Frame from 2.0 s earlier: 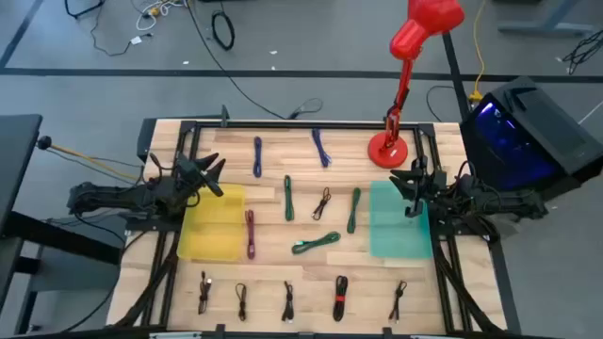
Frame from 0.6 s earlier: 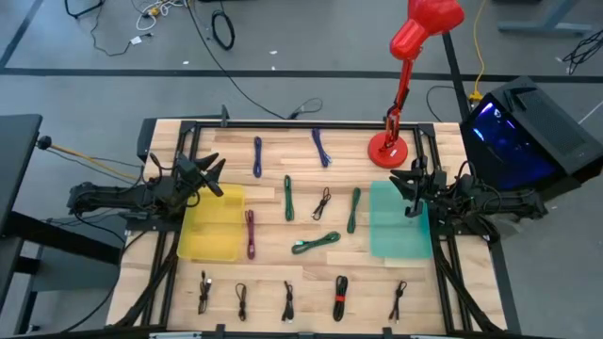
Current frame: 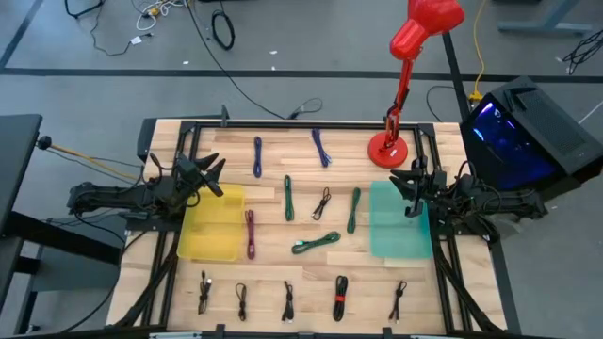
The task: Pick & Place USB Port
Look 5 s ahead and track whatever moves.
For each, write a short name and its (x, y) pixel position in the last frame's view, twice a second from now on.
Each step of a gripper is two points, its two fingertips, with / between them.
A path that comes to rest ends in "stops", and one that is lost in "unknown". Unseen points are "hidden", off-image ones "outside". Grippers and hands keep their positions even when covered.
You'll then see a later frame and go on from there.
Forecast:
purple coiled cable: (257, 157) (257, 157) (257, 157) (257, 157) (257, 157) (257, 157) (257, 157) (260, 158) (264, 161) stops
robot's left gripper: (219, 154)/(226, 159) (219, 154)/(226, 159) (224, 155)/(228, 162) (220, 132)/(229, 136) (242, 140)/(249, 144) (255, 146)/(261, 149) (250, 151)/(257, 154) (256, 154)/(262, 156) (261, 157)/(267, 159) stops
robot's right gripper: (390, 177)/(390, 171) (390, 177)/(390, 171) (390, 177)/(391, 171) (409, 166)/(408, 161) (397, 165)/(397, 161) (379, 175)/(380, 172) stops

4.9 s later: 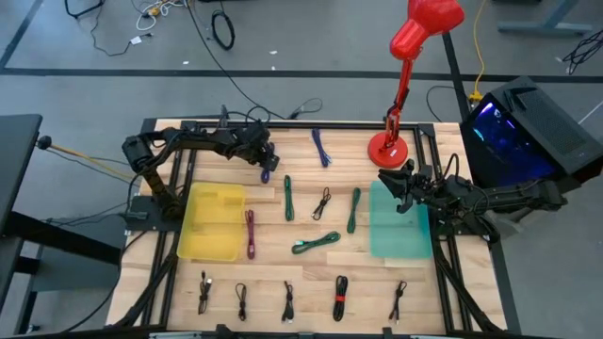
purple coiled cable: (269, 163) (268, 163) (265, 161) (235, 166) (220, 186) (216, 203) (217, 215) (217, 220) stops
robot's left gripper: (264, 159)/(270, 161) (265, 164)/(271, 167) (266, 163)/(267, 164) (239, 163)/(240, 163) (210, 198)/(210, 198) (215, 214)/(216, 215) (210, 221)/(211, 222) (212, 217)/(219, 224) (236, 220)/(237, 232) (253, 234)/(247, 243) (256, 246)/(247, 253)

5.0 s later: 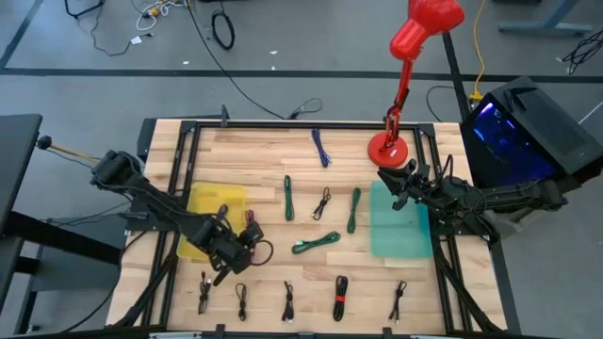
purple coiled cable: (218, 222) (218, 222) (220, 220) (221, 218) (221, 218) (225, 217) (228, 216) (229, 214) (229, 211) stops
maroon coiled cable: (251, 234) (251, 234) (253, 234) (254, 234) (254, 234) (256, 231) (256, 230) (258, 226) stops
yellow plastic tray: (212, 222) (212, 222) (215, 219) (216, 218) (216, 218) (217, 215) (218, 213) (218, 211) (217, 207) stops
robot's left gripper: (256, 246)/(247, 253) (255, 248)/(246, 254) (257, 249)/(248, 255) (257, 249)/(249, 255) (255, 253)/(251, 256) (257, 250)/(253, 253) (255, 250)/(250, 254) (269, 241)/(265, 245) (270, 221)/(267, 225) (260, 197)/(260, 202) (221, 193)/(222, 197)

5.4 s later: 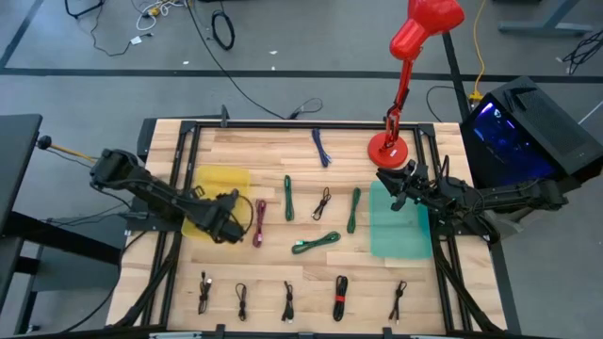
purple coiled cable: (229, 209) (227, 214) (226, 218) (225, 224) stops
yellow plastic tray: (217, 203) (217, 208) (215, 213) (215, 215) (215, 216) (214, 218) (213, 218) (213, 218) (213, 218) (210, 214) (209, 210)
robot's left gripper: (207, 209)/(210, 213) (200, 235)/(203, 239) (203, 223)/(206, 227) (254, 226)/(256, 230) (255, 217)/(257, 221) (251, 214)/(254, 218) (254, 216)/(259, 221) stops

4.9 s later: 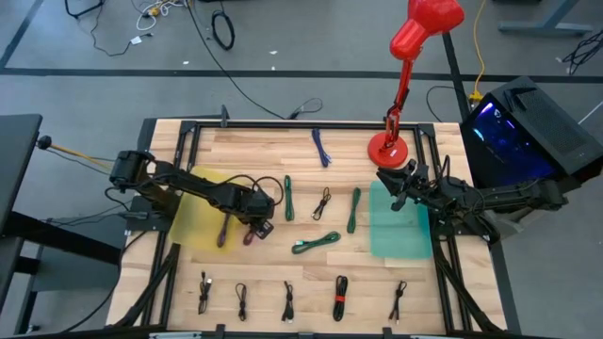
purple coiled cable: (225, 226) (230, 226) (231, 226) (231, 226) (233, 225) (236, 225) stops
maroon coiled cable: (257, 223) (256, 222) (248, 211) (239, 198) (237, 199) (236, 203) (236, 207) (230, 211) stops
robot's left gripper: (255, 218)/(260, 224) (257, 220)/(258, 221) (272, 214)/(273, 215) (252, 193)/(252, 194) (215, 200)/(216, 201) (232, 211)/(233, 212) (240, 209)/(241, 209) (229, 207)/(230, 207) (230, 200)/(238, 205) (276, 177)/(283, 183) (284, 188)/(291, 192)

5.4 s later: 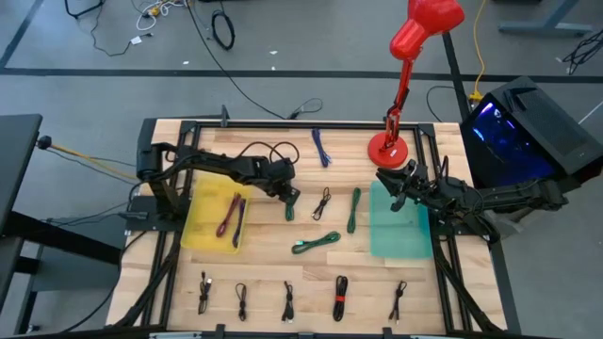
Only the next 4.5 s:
green coiled cable: (288, 198) (292, 196) (296, 195) (261, 197) (226, 198) (219, 201) stops
robot's left gripper: (283, 192)/(290, 196) (284, 196)/(291, 199) (298, 193)/(298, 193) (273, 190)/(274, 190) (223, 197)/(224, 197) (221, 209)/(221, 209) (222, 203)/(226, 205) (227, 183)/(232, 187) stops
robot's right gripper: (376, 173)/(377, 169) (376, 173)/(378, 169) (376, 173)/(377, 170) (375, 174)/(377, 170) (375, 174)/(377, 170) (375, 174)/(377, 170) (376, 176)/(377, 172) (368, 161)/(370, 156) (318, 133)/(323, 128) (308, 136)/(313, 132)

